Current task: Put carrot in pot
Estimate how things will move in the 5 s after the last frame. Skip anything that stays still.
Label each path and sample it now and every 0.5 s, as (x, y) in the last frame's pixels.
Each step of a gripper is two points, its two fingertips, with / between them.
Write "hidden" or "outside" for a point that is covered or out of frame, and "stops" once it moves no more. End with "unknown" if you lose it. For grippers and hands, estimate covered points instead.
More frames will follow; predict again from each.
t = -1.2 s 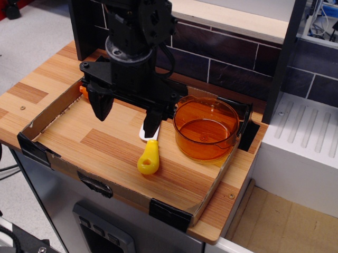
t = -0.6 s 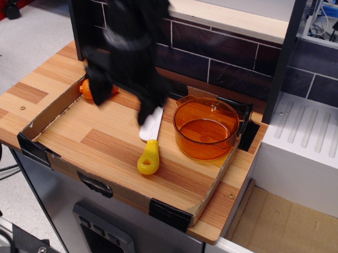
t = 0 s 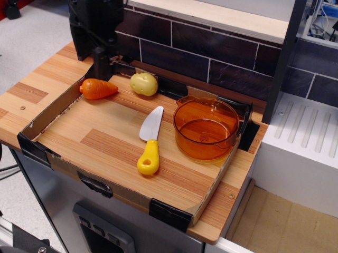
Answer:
orange toy carrot: (98, 89) (98, 89) (98, 89) (98, 89) (99, 90) (97, 92) (95, 95) (117, 81) (149, 72) (174, 90) (192, 106)
black robot gripper: (82, 59)/(104, 80) (91, 65)/(107, 87) (103, 74)/(117, 94) (101, 79)/(114, 100) (97, 84)/(110, 104) (95, 87)/(106, 103) (93, 90)/(103, 105) (115, 76)/(128, 90) (148, 66)/(162, 80) (171, 83)/(186, 98) (182, 89)/(199, 105)

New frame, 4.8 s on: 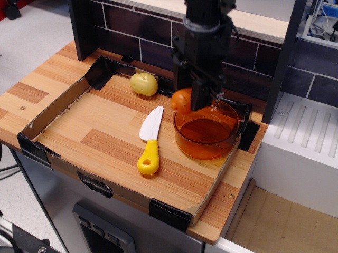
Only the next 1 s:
orange toy carrot: (190, 100) (195, 116) (200, 131)
black robot gripper: (184, 94)/(200, 109) (178, 82)/(198, 99) (172, 70)/(197, 90)

